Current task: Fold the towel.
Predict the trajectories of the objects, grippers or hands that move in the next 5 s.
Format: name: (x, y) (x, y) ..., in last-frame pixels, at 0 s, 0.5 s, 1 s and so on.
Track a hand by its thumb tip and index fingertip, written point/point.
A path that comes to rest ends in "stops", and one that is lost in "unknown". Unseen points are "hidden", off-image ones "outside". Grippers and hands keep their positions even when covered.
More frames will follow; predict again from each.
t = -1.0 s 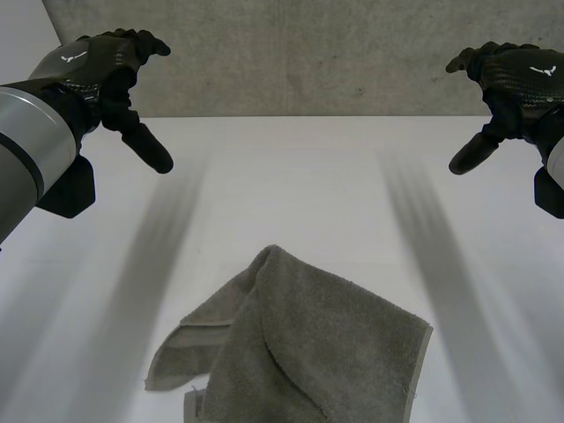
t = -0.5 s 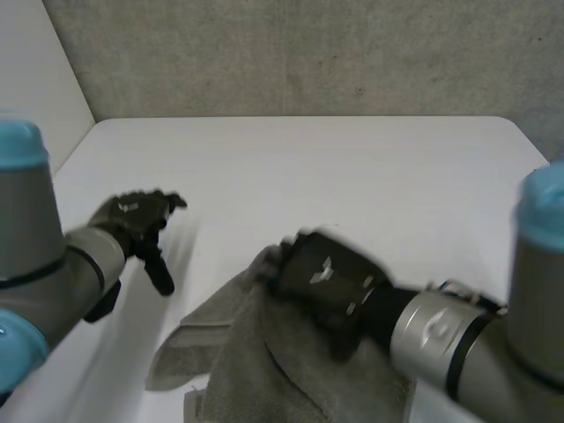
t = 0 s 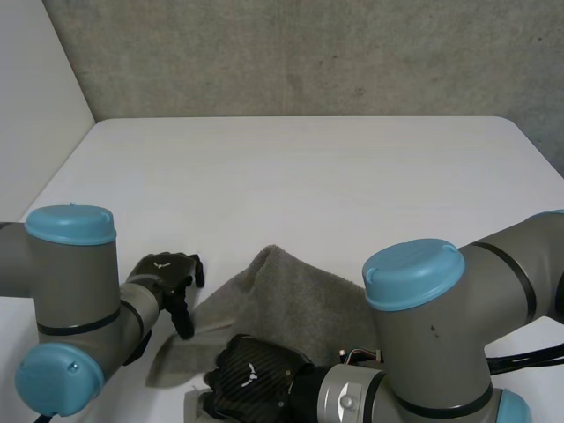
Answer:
gray towel: (300, 354) (308, 225) (332, 259) (351, 287) (348, 286) (340, 279) (354, 274) (395, 290) (282, 51) (285, 256) (284, 239)
left hand: (188, 335)/(201, 285) (189, 112)/(202, 95) (211, 174)/(222, 151) (230, 223)/(240, 195) (233, 227)/(244, 190) (238, 236)/(250, 189) (252, 255)/(263, 183) (249, 248)/(258, 211) (152, 38)/(144, 7) (204, 278)/(211, 253) (188, 207)/(198, 172)
right hand: (215, 418)/(203, 403) (397, 78)/(368, 55) (439, 204)/(369, 155) (459, 309)/(368, 236) (400, 319)/(367, 242) (392, 284)/(377, 240) (414, 249)/(373, 193) (427, 232)/(387, 180) (428, 40)/(401, 2) (405, 307)/(360, 261) (406, 276)/(377, 218)

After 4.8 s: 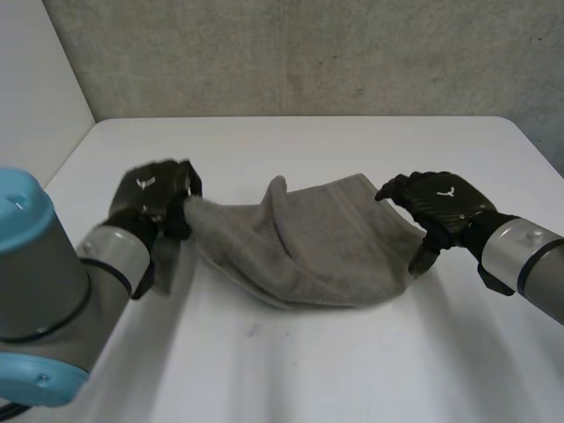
gray towel: (290, 247) (276, 227) (311, 238) (330, 262) (331, 274) (332, 274) (333, 273) (312, 261) (284, 246) stops
left hand: (189, 233)/(199, 199) (186, 169)/(197, 130) (178, 191)/(191, 150) (207, 230)/(217, 173) (210, 246)/(215, 168) (191, 248)/(194, 178) (182, 249)/(183, 205) (175, 192)/(179, 168) (168, 117)/(179, 105) (164, 119)/(175, 108) (167, 121)/(175, 110)
right hand: (413, 272)/(376, 198) (396, 282)/(378, 247) (448, 214)/(429, 195) (443, 202)/(416, 163) (431, 248)/(405, 201) (442, 271)/(422, 231) (449, 275)/(434, 238) (445, 278)/(428, 229) (439, 277)/(417, 217) (451, 267)/(435, 232) (451, 275)/(436, 241)

